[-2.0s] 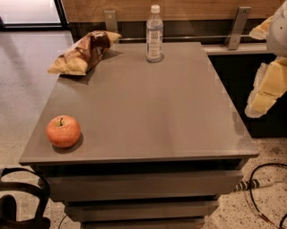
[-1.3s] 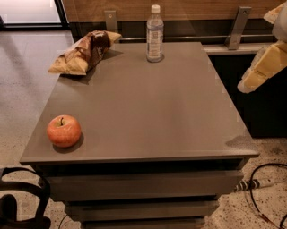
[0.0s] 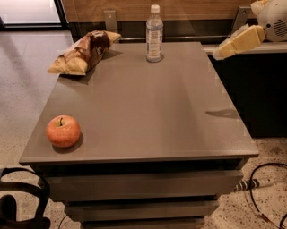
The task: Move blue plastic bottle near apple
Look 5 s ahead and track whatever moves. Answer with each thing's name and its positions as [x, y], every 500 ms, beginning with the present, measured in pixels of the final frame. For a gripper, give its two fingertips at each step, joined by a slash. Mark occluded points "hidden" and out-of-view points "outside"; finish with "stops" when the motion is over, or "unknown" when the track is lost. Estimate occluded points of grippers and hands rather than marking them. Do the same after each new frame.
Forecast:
robot gripper with yellow fingers: [216, 56]/[252, 6] [193, 59]/[227, 15] [174, 60]/[206, 21] [163, 54]/[197, 19] [156, 49]/[189, 19] [149, 46]/[182, 19] [140, 45]/[172, 21] [142, 45]/[174, 21] [144, 44]/[175, 20] [146, 39]/[170, 22] [148, 35]/[161, 25]

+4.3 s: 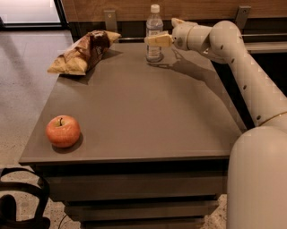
clear plastic bottle with blue label: [155, 36] [155, 35] [157, 34] [158, 34] [159, 33] [161, 27] [161, 26] [157, 30] [153, 38] [144, 50] [137, 61]
robot gripper with yellow fingers: [146, 40]/[173, 21] [147, 37]/[164, 24] [149, 34]/[161, 24] [150, 32]/[162, 22] [151, 30]/[162, 21] [153, 26]/[163, 17] [153, 25]/[164, 15] [148, 30]/[159, 17] [143, 39]/[156, 23] [134, 55]/[147, 37] [127, 67]/[140, 48]

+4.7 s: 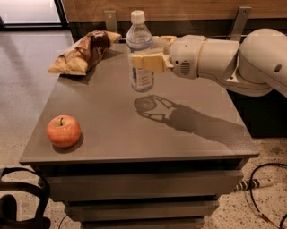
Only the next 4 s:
clear plastic bottle with blue label: [141, 54] [135, 65] [129, 75] [124, 86] [122, 93] [119, 97] [117, 99] stops
robot gripper with yellow fingers: [130, 60]/[144, 42] [125, 70]/[138, 51] [119, 81]/[132, 60] [116, 92]/[127, 70] [115, 100]/[126, 77] [114, 104]/[124, 81] [113, 106]/[121, 82] [112, 106]/[120, 82] [110, 106]/[118, 82]

